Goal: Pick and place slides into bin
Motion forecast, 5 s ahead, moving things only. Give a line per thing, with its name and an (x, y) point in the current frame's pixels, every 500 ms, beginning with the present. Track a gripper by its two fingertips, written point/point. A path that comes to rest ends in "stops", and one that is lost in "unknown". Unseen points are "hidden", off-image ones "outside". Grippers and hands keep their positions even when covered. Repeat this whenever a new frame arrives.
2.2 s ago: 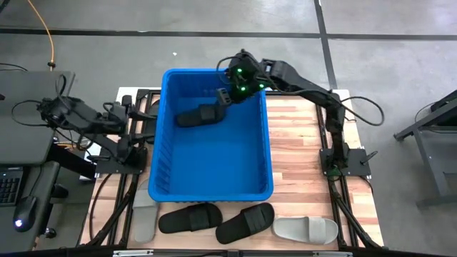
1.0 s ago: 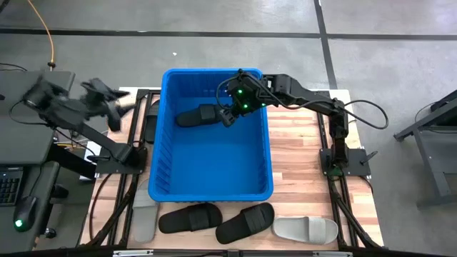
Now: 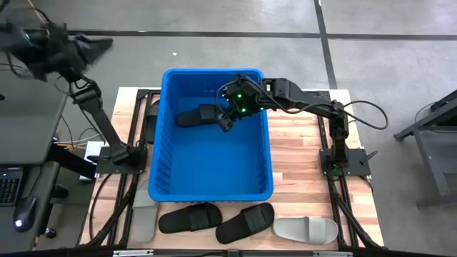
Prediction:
robot's left gripper: (112, 43)/(112, 49) (120, 69)/(130, 80) (137, 96)/(141, 108) (142, 108)/(144, 117) (144, 119)/(147, 128) (143, 116)/(146, 125) (139, 113)/(141, 122) (144, 114)/(144, 122) (152, 111)/(153, 120) (153, 108)/(154, 117) (156, 107)/(158, 115)
robot's right gripper: (217, 118)/(222, 113) (220, 120)/(225, 114) (224, 124)/(230, 119) (234, 125)/(240, 119) stops

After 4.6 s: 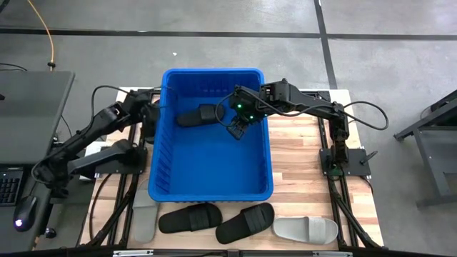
black slide sandal: (201, 116) (201, 116) (201, 116) (201, 116) (201, 116) (201, 116) (204, 116) (207, 116) stops
blue plastic bin: (211, 135) (211, 135) (211, 135) (211, 135) (211, 135) (211, 135) (215, 135) (219, 135) stops
robot's left gripper: (156, 106)/(157, 115) (152, 107)/(155, 114) (149, 112)/(151, 119) (150, 110)/(153, 117) (149, 110)/(152, 117) (149, 110)/(152, 117) (152, 111)/(155, 118) (163, 113)/(164, 121) (166, 111)/(166, 119) (159, 110)/(161, 117) (159, 106)/(162, 113)

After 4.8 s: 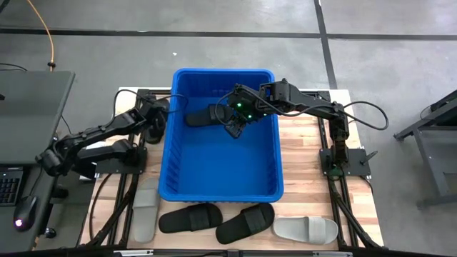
black slide sandal: (157, 121) (158, 121) (158, 121) (159, 121) (159, 120) (159, 120) (159, 119) (158, 121) (153, 123) (145, 120) (139, 114)
robot's left gripper: (160, 107)/(161, 114) (160, 107)/(162, 114) (160, 108)/(162, 115) (162, 108)/(164, 115) (163, 108)/(165, 114) (161, 107)/(163, 113) (160, 107)/(161, 110) (160, 112)/(160, 112) (158, 115)/(158, 115) (145, 110)/(145, 110) (141, 101)/(141, 101)

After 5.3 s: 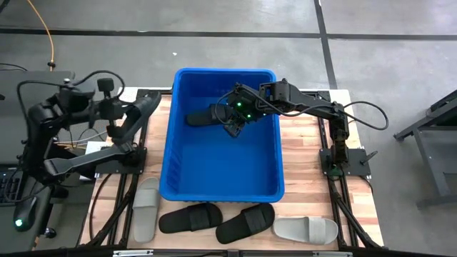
black slide sandal: (136, 118) (130, 137) (136, 131) (147, 111) (150, 106) (152, 106) (153, 105) (173, 108) (197, 105) (204, 104) (203, 107)
robot's left gripper: (135, 105)/(135, 105) (134, 126)/(134, 126) (139, 120)/(139, 120) (150, 101)/(150, 101) (153, 99)/(153, 99) (154, 96)/(154, 96) (156, 96)/(156, 96) (149, 91)/(150, 98) (152, 110)/(148, 119) (141, 68)/(143, 79) (142, 67)/(144, 79)
robot's right gripper: (228, 123)/(234, 117) (229, 124)/(232, 116) (204, 97)/(211, 93) (191, 99)/(198, 101) (180, 87)/(187, 91) (176, 88)/(182, 93) (176, 92)/(176, 92) (191, 95)/(192, 95) (215, 93)/(215, 93) (219, 94)/(219, 94) (220, 95)/(220, 95)

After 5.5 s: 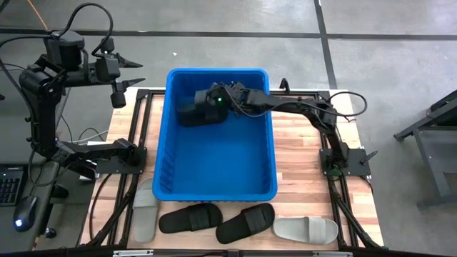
black slide sandal: (202, 109) (204, 113) (205, 114) (204, 114) (205, 118) (205, 120) (204, 122) (204, 122) (203, 123) (198, 121) (201, 109)
robot's left gripper: (141, 67)/(144, 79) (141, 68)/(144, 80) (142, 70)/(144, 81) (143, 72)/(145, 83) (143, 73)/(144, 85) (143, 75)/(145, 87) stops
robot's right gripper: (217, 98)/(217, 98) (221, 105)/(222, 105) (221, 111)/(224, 113) (221, 113)/(230, 118) (220, 114)/(230, 118) (210, 113)/(220, 113) (210, 121)/(220, 121) (209, 121)/(218, 121) (206, 121)/(213, 121) (198, 119)/(198, 119) (202, 96)/(202, 96)

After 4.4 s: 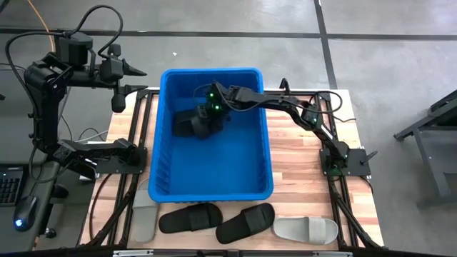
black slide sandal: (198, 124) (201, 109) stops
robot's left gripper: (146, 76)/(147, 87) (146, 76)/(148, 87) (147, 75)/(148, 86) (147, 76)/(148, 86) (147, 76)/(148, 87) (148, 78)/(149, 88) (150, 79)/(150, 90) (149, 81)/(151, 90) (140, 102)/(135, 110) (136, 95)/(134, 106) (132, 82)/(134, 93)
robot's right gripper: (200, 122)/(201, 122) (202, 97)/(202, 97) (200, 103)/(200, 103) (198, 103)/(198, 103) (202, 100)/(205, 102) (207, 104)/(213, 107) (209, 100)/(216, 103) (210, 105)/(216, 108) (214, 125)/(219, 123) (212, 131)/(218, 127) (212, 138)/(217, 132)

